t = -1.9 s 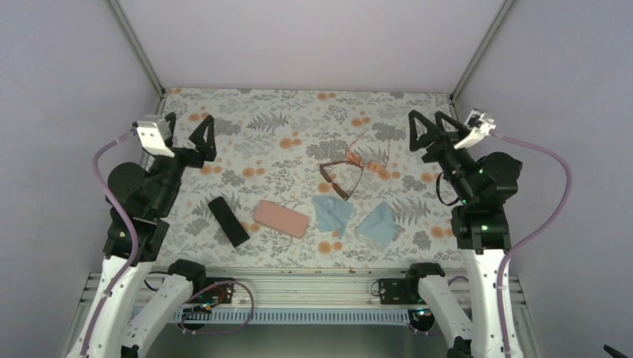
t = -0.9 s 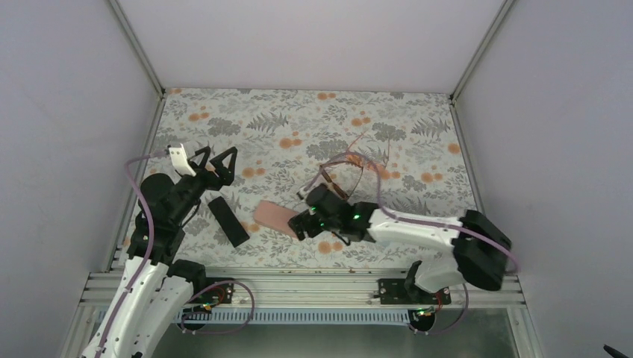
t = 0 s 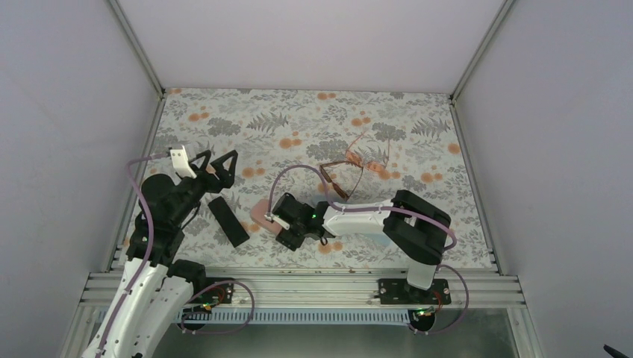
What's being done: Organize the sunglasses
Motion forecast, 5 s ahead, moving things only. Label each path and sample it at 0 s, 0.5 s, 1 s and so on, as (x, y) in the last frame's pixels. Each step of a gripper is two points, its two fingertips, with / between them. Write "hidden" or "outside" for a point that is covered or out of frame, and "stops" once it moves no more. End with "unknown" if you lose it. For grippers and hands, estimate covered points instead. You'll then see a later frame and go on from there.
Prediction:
pink glasses case: (276, 220) (282, 194) (277, 150) (263, 145) (255, 149) (254, 151) (258, 154) (258, 154) (260, 157) (264, 156) (267, 154)
robot's left gripper: (209, 152)/(235, 152) (211, 157)/(236, 155) (240, 167)/(256, 164) (253, 160)/(259, 158) (256, 150)/(256, 150) (256, 152)/(257, 150) (256, 155)/(259, 153) (255, 153)/(260, 152) (258, 157)/(263, 156) stops
robot's right gripper: (281, 240)/(293, 220) (285, 217)/(301, 202) (277, 165)/(290, 162) (270, 162)/(270, 162) (262, 168)/(261, 167) (262, 167)/(262, 167) (274, 153)/(277, 155) (280, 154)/(283, 149) (266, 165)/(272, 160) (279, 152)/(288, 150) (287, 157)/(297, 151)

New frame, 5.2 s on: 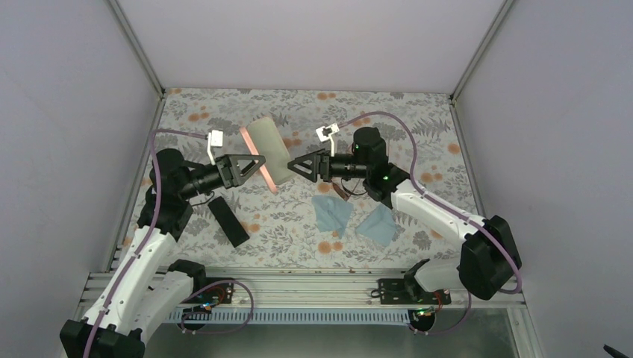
pink glasses case: (266, 153) (267, 152) (273, 157) (281, 163) (287, 162) stops
robot's left gripper: (258, 158)/(263, 159) (258, 157)/(263, 158) (233, 156)/(252, 149) (219, 164)/(243, 155) (219, 165)/(244, 157) (215, 165)/(241, 156) (216, 166)/(241, 158) (218, 169)/(243, 161) (223, 172)/(248, 164) (230, 177)/(253, 169) (231, 177)/(252, 169)
robot's right gripper: (289, 165)/(296, 160) (290, 169)/(291, 169) (293, 151)/(295, 150) (302, 168)/(305, 166) (296, 167)/(308, 159) (272, 179)/(286, 174) (269, 195)/(277, 194) (284, 180)/(293, 180) (300, 185)/(311, 184) (309, 212)/(317, 210) (318, 215)/(319, 215)

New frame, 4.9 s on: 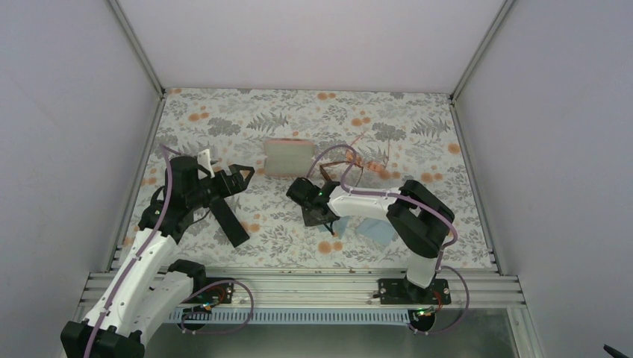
light blue cleaning cloth: (331, 216) (318, 221) (304, 225) (299, 224) (306, 228) stops
robot's left gripper: (231, 177)/(253, 169) (230, 177)/(252, 169) (231, 178)/(253, 170) (252, 188)/(266, 182) (272, 202)/(285, 199) (273, 208)/(289, 206) (281, 212)/(293, 212) (284, 215)/(294, 215) (283, 212)/(292, 211) (288, 212)/(288, 212) (288, 208)/(289, 208)
robot's right gripper: (316, 216)/(321, 215) (305, 219)/(306, 219) (271, 223)/(281, 222) (305, 231)/(308, 230) (318, 243)/(321, 243) (318, 212)/(328, 211) (323, 211)/(330, 210) (321, 211)/(327, 210) (321, 211)/(326, 210) (323, 210)/(323, 210) (321, 200)/(321, 200)

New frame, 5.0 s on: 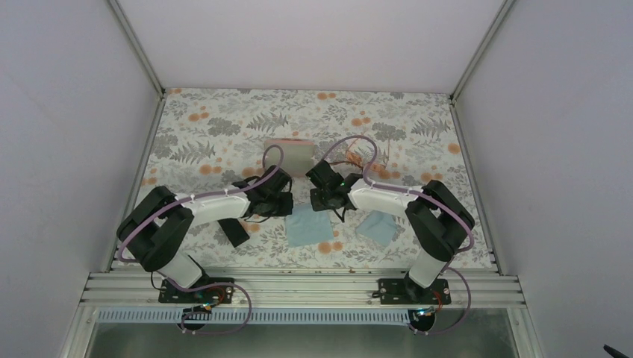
robot's left gripper: (288, 207)/(289, 207) (289, 210)/(290, 210) (288, 217)/(289, 217) (290, 220)/(290, 220) (290, 226)/(290, 226) (288, 226)/(289, 226) (288, 233)/(291, 233) (289, 236)/(297, 236) (296, 234)/(299, 234) (293, 232)/(296, 232) (283, 222)/(295, 220)
robot's right gripper: (320, 199)/(321, 199) (320, 205)/(320, 205) (326, 209)/(327, 209) (328, 212)/(328, 212) (329, 219)/(330, 219) (327, 224)/(327, 224) (327, 224)/(328, 224) (321, 224)/(332, 222) (307, 229)/(313, 227) (324, 219)/(332, 218) (331, 217)/(346, 217)

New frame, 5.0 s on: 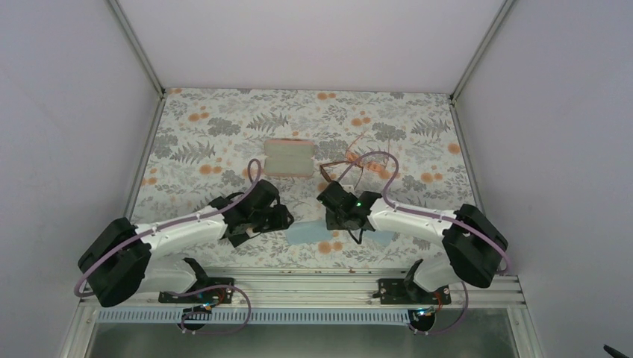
light blue cleaning cloth: (309, 231) (308, 231) (307, 231) (306, 231) (300, 221) (292, 191) (290, 172) (289, 169) stops
robot's left gripper: (281, 222)/(293, 220) (282, 235)/(293, 233) (288, 234)/(294, 232) (290, 232)/(291, 232) (288, 222)/(289, 222) (282, 185)/(283, 185) (279, 167)/(280, 167) (277, 161)/(278, 161) (277, 160)/(277, 160) (273, 165)/(274, 165) (270, 163)/(275, 163)
robot's right gripper: (330, 219)/(344, 218) (327, 229)/(335, 228) (325, 228)/(328, 228) (325, 227)/(325, 227) (317, 218)/(318, 218) (304, 181)/(305, 181) (304, 165)/(305, 165) (303, 161)/(304, 161) (306, 163)/(307, 163) stops

